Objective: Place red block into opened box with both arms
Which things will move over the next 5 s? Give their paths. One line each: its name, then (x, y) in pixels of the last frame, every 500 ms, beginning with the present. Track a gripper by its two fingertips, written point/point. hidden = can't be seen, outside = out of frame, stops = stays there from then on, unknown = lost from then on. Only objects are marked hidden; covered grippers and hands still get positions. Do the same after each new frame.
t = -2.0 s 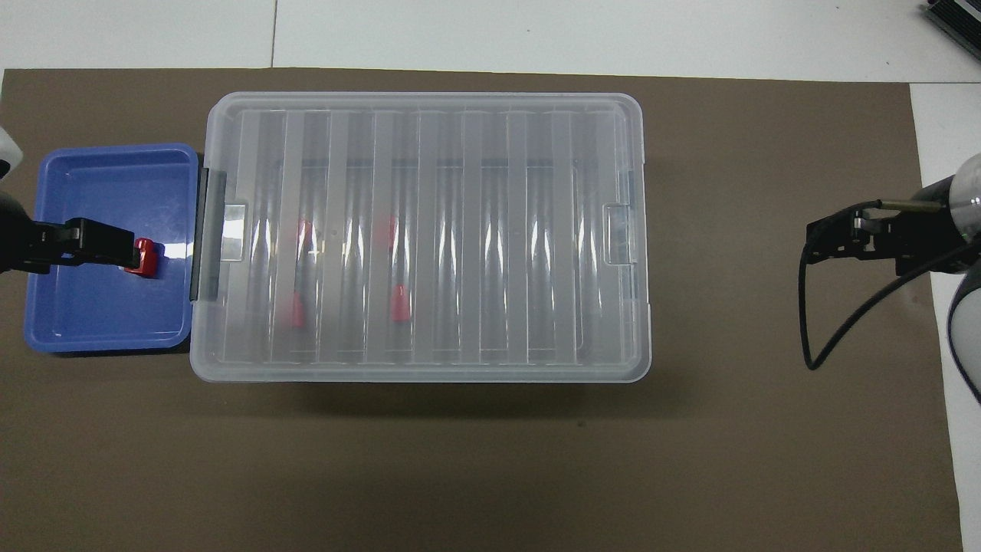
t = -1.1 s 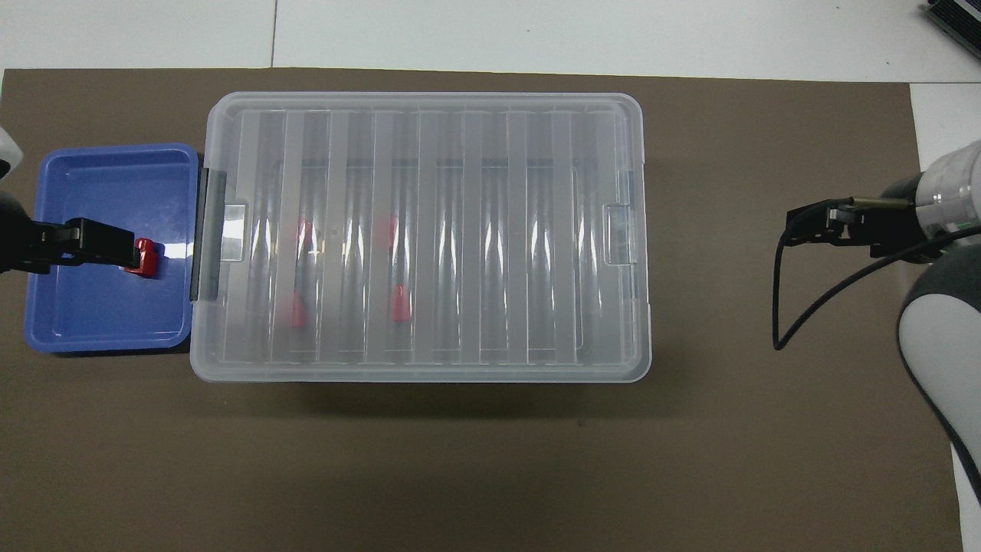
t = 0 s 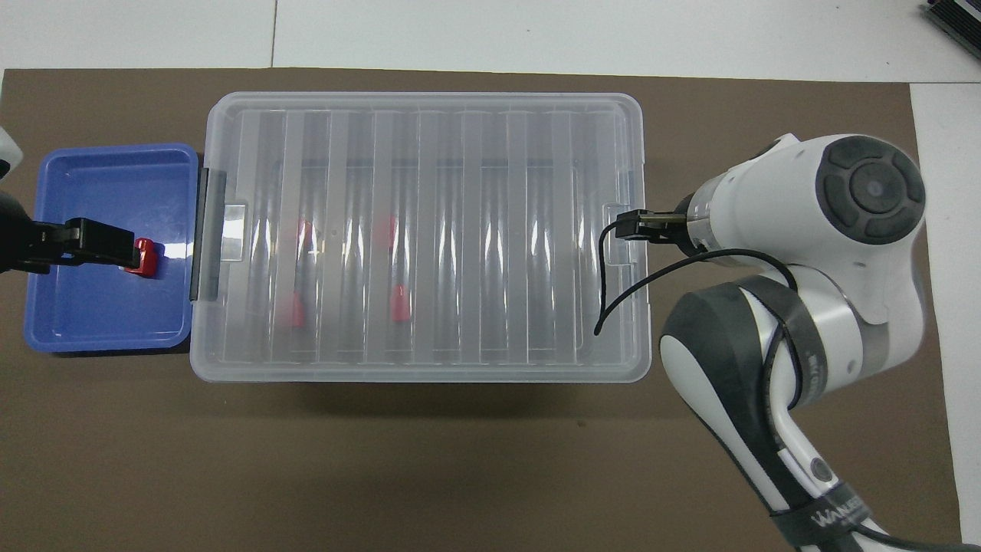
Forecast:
clear ribbed plastic lid: (423, 235) (423, 235) (423, 235) (452, 234) (522, 234) (565, 235) (589, 235) (598, 235) stops
robot's left gripper: (130, 256)/(45, 263) (130, 256)/(45, 263) (130, 256)/(45, 263) (130, 256)/(45, 263) (130, 256)/(45, 263) (130, 257)/(45, 263) (140, 259)/(55, 267) (81, 236)/(1, 236) (148, 255)/(85, 251) (142, 263)/(84, 259) (158, 262)/(102, 258)
robot's right gripper: (695, 238)/(629, 233) (683, 255)/(618, 251) (697, 264)/(632, 260) (740, 255)/(675, 256) (795, 250)/(731, 259) (852, 245)/(791, 266) (866, 245)/(806, 268) (880, 241)/(814, 259) (897, 241)/(815, 238) (937, 256)/(847, 247) (928, 263)/(840, 254)

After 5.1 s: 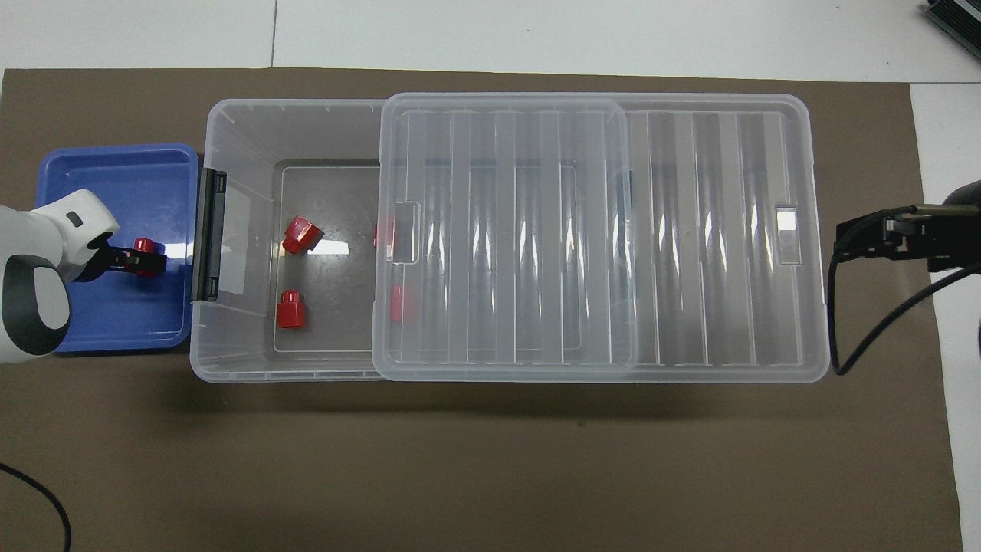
red block: (144, 258) (144, 257) (140, 245) (175, 213) (247, 202) (303, 223) (333, 260) (341, 271) stops
robot's left gripper: (158, 262)/(103, 258) (148, 260)/(127, 258) (143, 245)/(123, 244) (140, 203)/(117, 207) (291, 200)/(267, 208) (311, 215)/(290, 223) (339, 260)/(319, 265) (348, 268)/(329, 273) (350, 265)/(332, 270) (361, 264)/(317, 276) (352, 241)/(296, 255)
robot's right gripper: (926, 264)/(839, 255) (921, 268)/(834, 258) (923, 268)/(836, 258) (924, 268)/(837, 258) (924, 268)/(837, 258) (924, 268)/(837, 258) (924, 268)/(838, 258) (925, 268)/(838, 258) (930, 268)/(843, 258) (928, 263)/(841, 252) (939, 239)/(871, 227)

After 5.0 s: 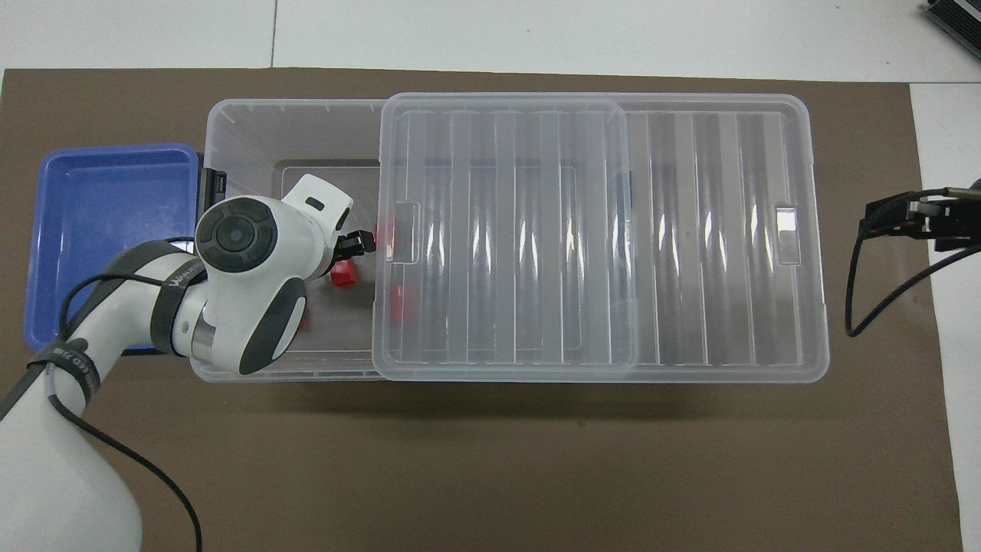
clear ribbed plastic lid: (598, 235) (598, 235) (598, 235) (572, 235) (546, 235) (469, 235) (443, 235) (437, 235) (427, 235) stops
robot's left gripper: (353, 241)/(297, 256) (275, 221)/(206, 235) (111, 239)/(25, 249) (119, 263)/(33, 273) (117, 264)/(34, 277) (124, 266)/(41, 279) (120, 266)/(37, 279) stops
robot's right gripper: (939, 239)/(870, 227) (919, 238)/(869, 231) (883, 239)/(840, 235) (831, 234)/(797, 233) (762, 235)/(737, 237) (715, 242)/(689, 246) (696, 246)/(668, 251) (691, 247)/(663, 252) (683, 248)/(655, 254) (699, 241)/(659, 249) (816, 238)/(745, 241)

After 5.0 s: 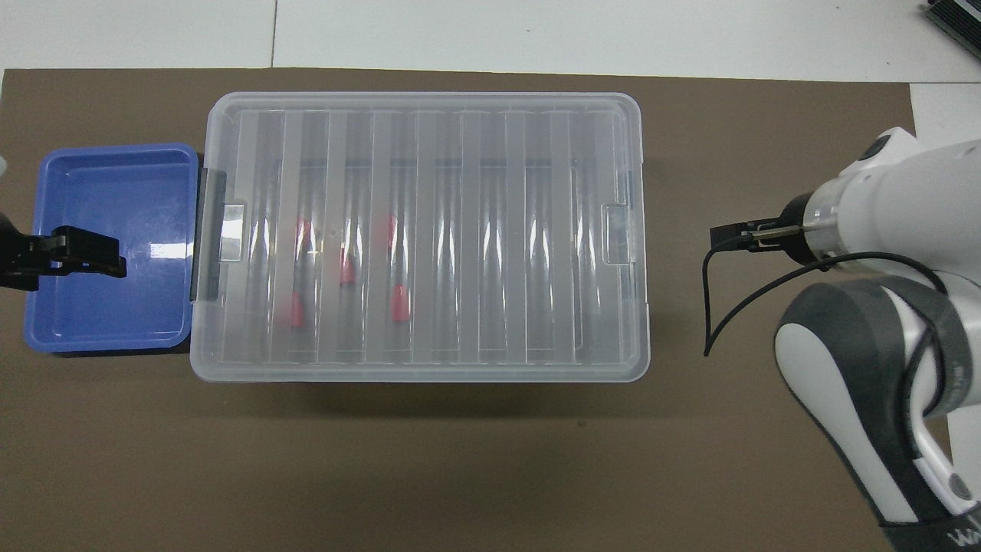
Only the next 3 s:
robot's right gripper: (815, 238)/(744, 241) (906, 228)/(821, 222) (924, 250)/(837, 242) (919, 253)/(833, 245) stops

